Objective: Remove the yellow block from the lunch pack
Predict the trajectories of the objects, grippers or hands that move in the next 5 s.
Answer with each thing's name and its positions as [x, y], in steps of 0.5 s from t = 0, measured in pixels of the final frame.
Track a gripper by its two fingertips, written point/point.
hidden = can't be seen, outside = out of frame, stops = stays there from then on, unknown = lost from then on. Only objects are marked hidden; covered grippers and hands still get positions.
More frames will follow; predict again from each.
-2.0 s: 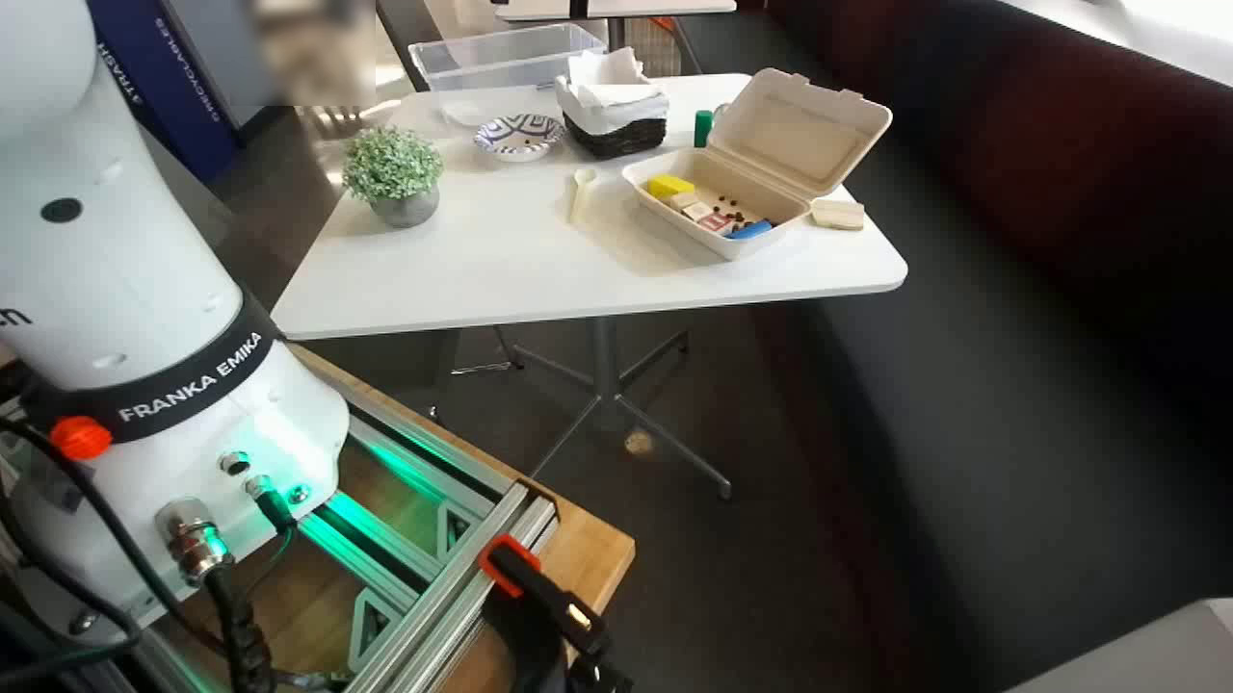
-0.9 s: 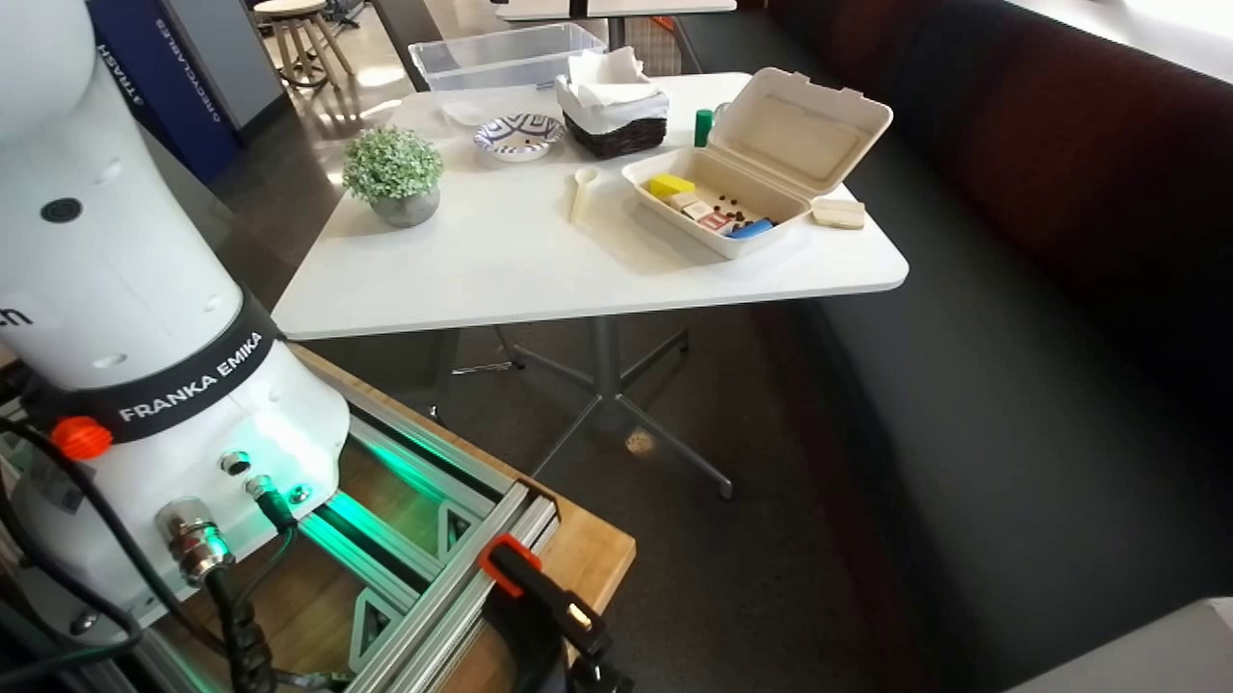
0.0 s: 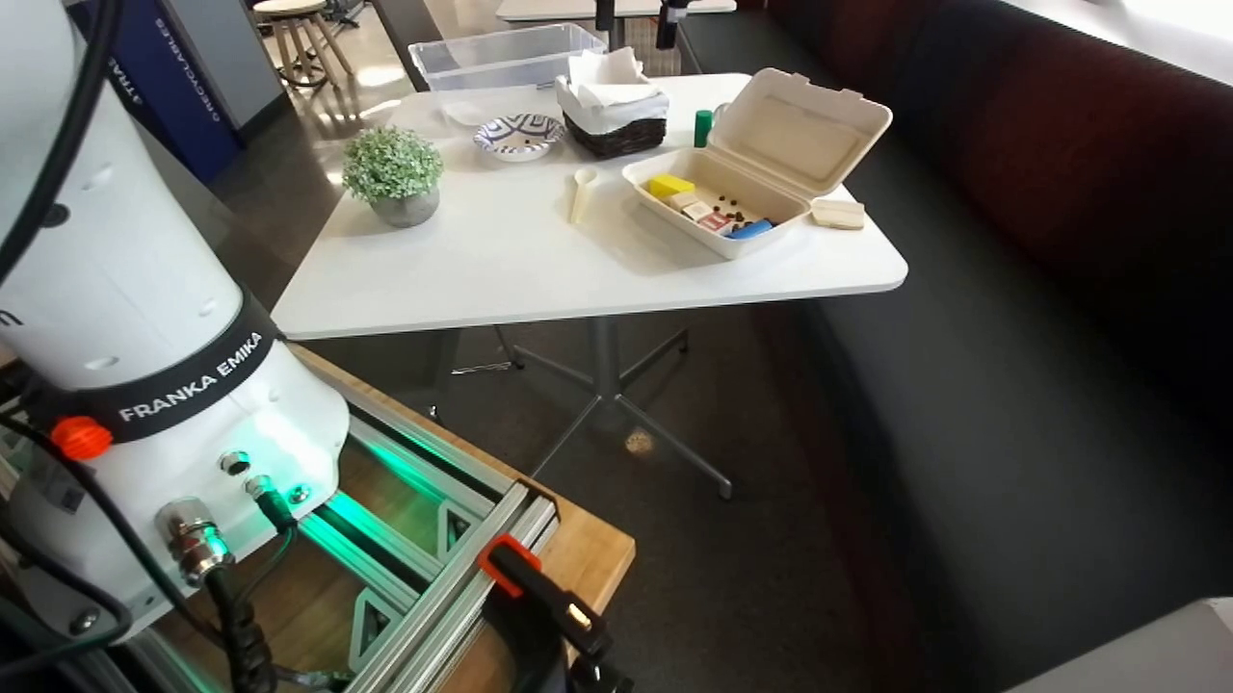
yellow block: [670, 189] [670, 189] [670, 189] [670, 189] [670, 189] [670, 189] [670, 189] [671, 188] [675, 188] [678, 187] [685, 152]
gripper: [666, 49]/[608, 33] [687, 111]/[643, 89] [682, 142]/[658, 115] [682, 142]/[660, 115] [658, 150]/[659, 124] [646, 156]/[666, 129] [655, 177]/[681, 150] [657, 188]/[684, 166] [665, 192]/[678, 182] [668, 192]/[679, 184] [675, 168]/[686, 159]

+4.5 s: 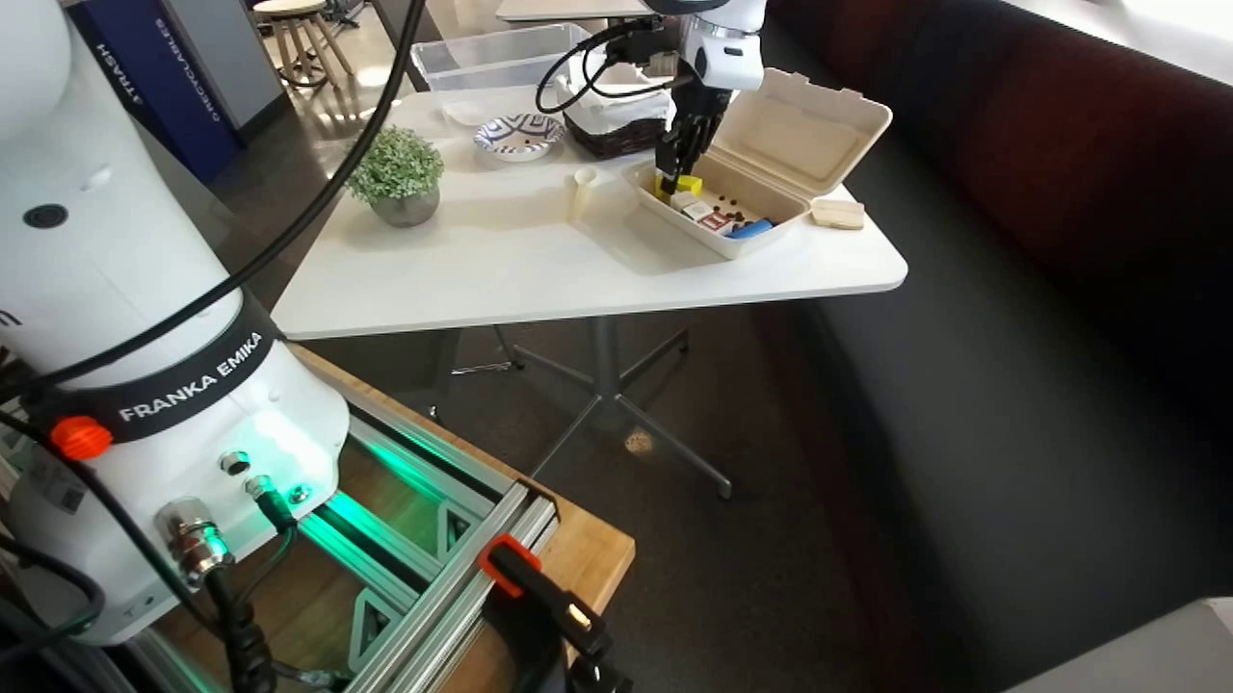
yellow block: [678, 187] [685, 150] [687, 116] [651, 102] [615, 88] [583, 86] [568, 110] [549, 137] [551, 146] [564, 159] [568, 173]
gripper: [668, 192]/[679, 184] [675, 166]/[686, 157] [678, 119]/[683, 105] [632, 101]/[633, 86] [623, 93]/[624, 79] [580, 94]/[578, 82] [561, 119]/[561, 110] [545, 147]/[545, 138] [546, 155]/[547, 146] [560, 167]/[559, 158] [565, 181]/[564, 172]

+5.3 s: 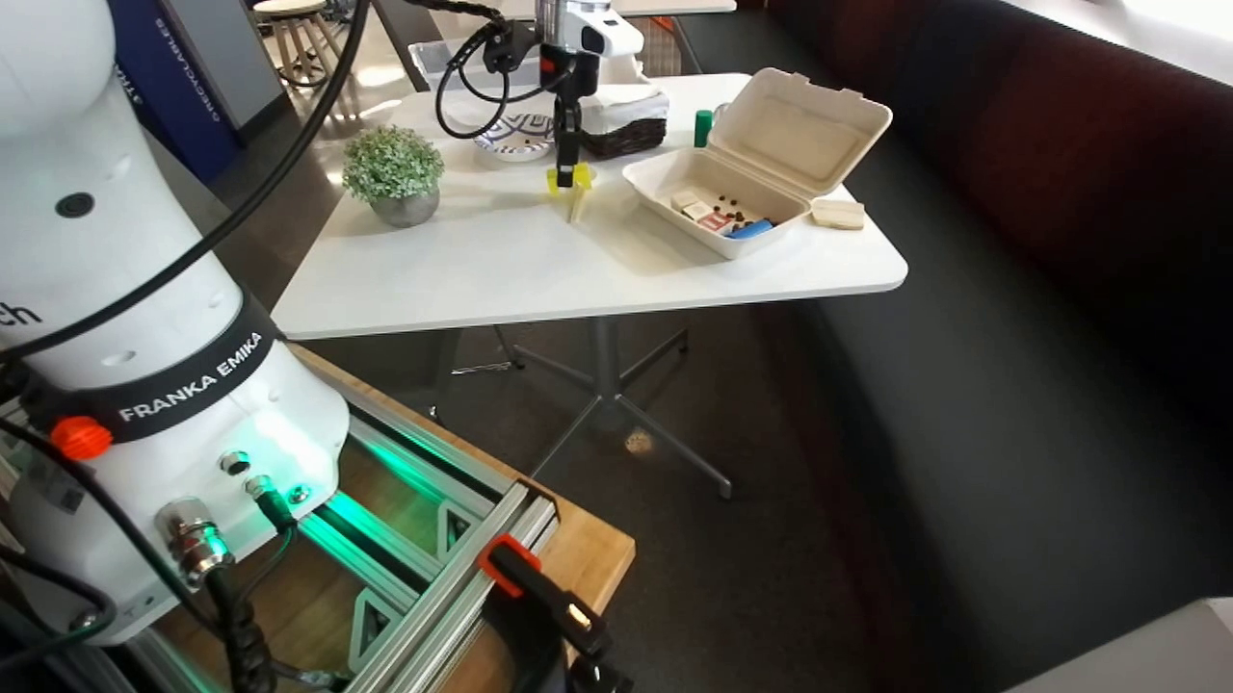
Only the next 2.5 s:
gripper: [565, 186]/[564, 177] [569, 188]/[567, 179] [576, 188]/[573, 178] [577, 189]/[572, 166] [581, 143]/[566, 116] [593, 50]/[556, 33]

